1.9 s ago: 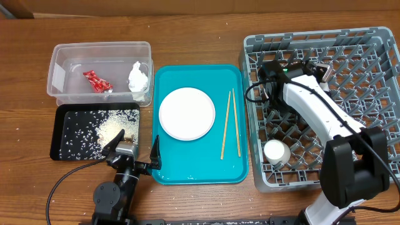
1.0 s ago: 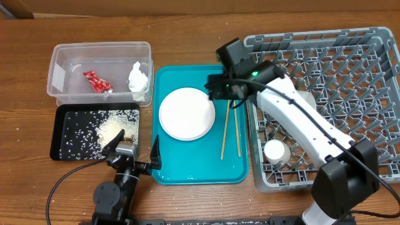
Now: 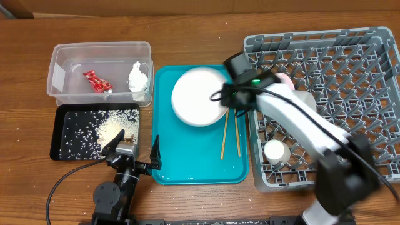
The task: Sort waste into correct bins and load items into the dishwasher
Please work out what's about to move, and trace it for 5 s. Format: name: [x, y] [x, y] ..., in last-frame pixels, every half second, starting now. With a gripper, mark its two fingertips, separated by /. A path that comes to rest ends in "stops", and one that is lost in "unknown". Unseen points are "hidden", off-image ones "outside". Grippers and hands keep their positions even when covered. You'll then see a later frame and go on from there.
pale pink plate: [201, 97] [324, 47] [345, 81] [342, 85] stops
robot's right gripper: [233, 97]/[234, 97] [357, 80]/[357, 80] [364, 94]/[364, 94] [328, 81]/[348, 85] [252, 83]/[280, 84] [224, 115]/[257, 106] [275, 120]/[316, 108] [289, 129]/[325, 124] [281, 136]/[315, 129] [286, 146]/[323, 123] [265, 128]/[291, 109]

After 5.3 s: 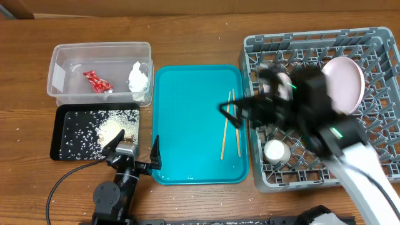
wooden chopstick: [226, 125] [226, 125] [221, 124] [220, 122] [235, 114] [250, 106] [262, 100] stops
wooden chopstick: [236, 122] [236, 122] [236, 122] [236, 122] [236, 122] [236, 122] [236, 122] [236, 123] [232, 123] [229, 102] [256, 98]
robot's right gripper: [216, 107]/[239, 100] [206, 120]/[224, 120] [219, 124]/[229, 125] [218, 108]/[218, 108] [266, 76]/[266, 76] [231, 95]/[248, 90] [219, 114]/[235, 108] [228, 117]/[238, 114] [229, 122]/[231, 121] [225, 101]/[226, 101] [260, 77]/[260, 77]

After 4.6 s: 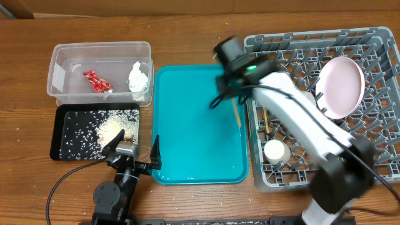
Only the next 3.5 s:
wooden chopstick: [229, 92] [262, 100] stops
robot's right gripper: [232, 85]/[232, 85] [257, 82]/[263, 81] [245, 76]/[279, 71] [304, 122]/[349, 114] [309, 117]/[350, 117] [292, 127]/[325, 126] [288, 125]/[320, 125] [288, 125]/[319, 125]

